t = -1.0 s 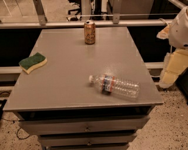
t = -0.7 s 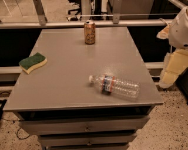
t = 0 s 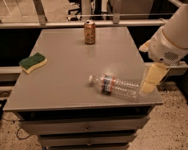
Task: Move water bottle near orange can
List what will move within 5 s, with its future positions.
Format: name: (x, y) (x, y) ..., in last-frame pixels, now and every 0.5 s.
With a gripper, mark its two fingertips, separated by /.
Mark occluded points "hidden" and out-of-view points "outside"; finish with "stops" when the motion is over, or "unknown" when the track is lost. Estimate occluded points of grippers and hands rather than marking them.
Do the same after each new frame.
clear plastic water bottle: (115, 86) (115, 86) (115, 86) (115, 85) (115, 83) (122, 71) (127, 61) (129, 54) (134, 41) (129, 34) (123, 32)
robot gripper: (143, 94)/(140, 49) (131, 100)/(130, 58) (125, 101)/(125, 65) (121, 98)/(122, 72) (119, 92)/(122, 76) (126, 81)/(129, 66) (132, 71)/(135, 57) (132, 64)/(136, 51) (133, 51)/(137, 41) (128, 43)/(133, 34) (121, 40)/(126, 31)

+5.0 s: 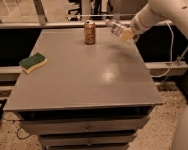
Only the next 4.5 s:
clear plastic water bottle: (123, 32) (117, 34) (112, 35) (108, 36) (104, 37) (103, 39) stops
orange soda can: (90, 32) (90, 32) (90, 32) (89, 32) (85, 33) stops
robot gripper: (121, 40)/(126, 31) (116, 41)/(120, 32) (110, 42)/(114, 33) (106, 43)/(111, 34) (103, 44)/(108, 35) (99, 46)/(106, 33) (99, 46)/(108, 30) (105, 46)/(116, 31) (117, 48)/(131, 33) (133, 53)/(151, 39)

